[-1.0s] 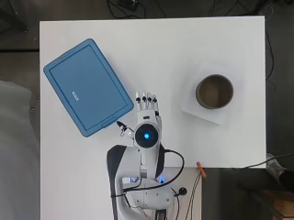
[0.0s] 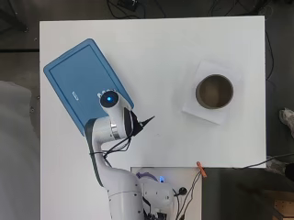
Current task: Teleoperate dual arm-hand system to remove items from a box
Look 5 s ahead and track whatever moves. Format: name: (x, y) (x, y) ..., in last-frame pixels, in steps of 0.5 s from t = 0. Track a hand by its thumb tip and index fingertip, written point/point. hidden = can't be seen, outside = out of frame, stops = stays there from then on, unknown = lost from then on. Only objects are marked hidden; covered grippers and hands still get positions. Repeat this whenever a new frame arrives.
blue plastic lid: (89, 88) (89, 88) (89, 88) (75, 61) (60, 34) (49, 14) (44, 7) stops
five-fingered robot hand: (98, 119)/(99, 94) (96, 112)/(96, 89) (94, 130)/(98, 116) (87, 122)/(92, 110) (80, 115)/(85, 103) (75, 113)/(76, 96) (76, 112)/(72, 88) (84, 101)/(84, 83) (95, 94)/(99, 78) (94, 99)/(95, 89) (116, 99)/(117, 88)

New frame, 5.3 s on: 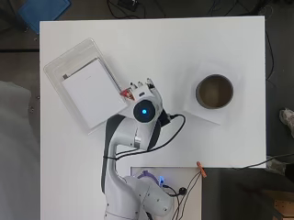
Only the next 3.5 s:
red snack packet: (129, 94) (185, 91) (207, 92) (209, 87) (206, 81) hidden (209, 85) (209, 85)
five-fingered robot hand: (130, 98)/(131, 87) (187, 96)/(188, 86) (209, 97)/(211, 88) (210, 92)/(213, 83) (202, 84)/(207, 72) (176, 76)/(193, 51) (142, 95)/(160, 66) (115, 119)/(129, 91)

